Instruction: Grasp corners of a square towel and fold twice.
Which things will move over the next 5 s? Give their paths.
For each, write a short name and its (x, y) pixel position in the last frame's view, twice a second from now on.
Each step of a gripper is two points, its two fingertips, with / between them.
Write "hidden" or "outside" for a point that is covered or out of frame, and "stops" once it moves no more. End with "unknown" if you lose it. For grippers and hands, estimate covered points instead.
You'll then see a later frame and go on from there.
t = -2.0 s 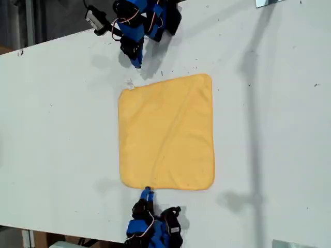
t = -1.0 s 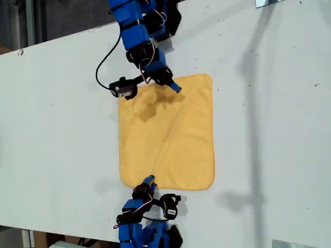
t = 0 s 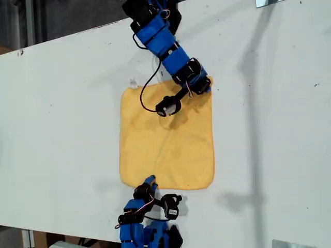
yellow square towel: (168, 134) (167, 133) (167, 133) (167, 133) (167, 134) (163, 133) (155, 134) (138, 133) (120, 133) (116, 135) (121, 135)
left gripper: (209, 91)/(206, 86) (208, 90)/(206, 86) (208, 89)/(206, 87) (208, 89)/(206, 87) (208, 89)/(206, 87) (201, 88)/(199, 86) (174, 93)/(172, 90) (129, 94)/(129, 91) (94, 95)/(96, 93) (93, 98)/(95, 96) (104, 96)/(105, 94)
right gripper: (154, 176)/(156, 184) (170, 181)/(173, 192) (186, 185)/(192, 200) (202, 179)/(208, 191) (211, 182)/(213, 186) (195, 178)/(196, 181) (174, 174)/(176, 178) (135, 176)/(137, 180) (99, 183)/(101, 185) (94, 184)/(96, 187) (105, 183)/(107, 186)

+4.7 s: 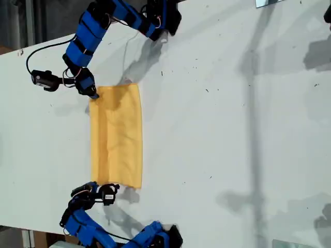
yellow square towel: (116, 134) (124, 135) (126, 135) (128, 134) (128, 134) (128, 134) (128, 134) (127, 125) (125, 110) (121, 114) (122, 125)
left gripper: (96, 98)/(97, 96) (111, 93)/(112, 91) (120, 95)/(119, 89) (126, 95)/(123, 86) (127, 91)/(125, 83) (127, 92)/(125, 78) (127, 93)/(125, 76) (126, 83)/(124, 68) (122, 67)/(120, 57) (107, 84)/(106, 77) (106, 119)/(107, 114)
right gripper: (95, 182)/(97, 185) (114, 184)/(116, 187) (118, 181)/(121, 187) (120, 179)/(124, 187) (120, 180)/(125, 189) (123, 186)/(129, 196) (126, 193)/(133, 200) (129, 193)/(136, 199) (132, 191)/(138, 199) stops

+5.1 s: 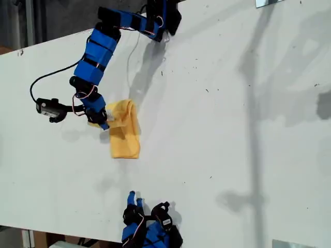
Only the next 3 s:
left gripper: (107, 129)/(108, 124) (114, 141)/(115, 135) (120, 125)/(121, 119) (126, 103)/(127, 97) (132, 80)/(132, 74) (143, 71)/(143, 67) (143, 70)/(142, 67)
right gripper: (132, 191)/(139, 198) (132, 191)/(139, 198) (135, 190)/(141, 197) (137, 188)/(143, 196) (140, 186)/(145, 195) (144, 185)/(149, 193) (146, 186)/(149, 194)

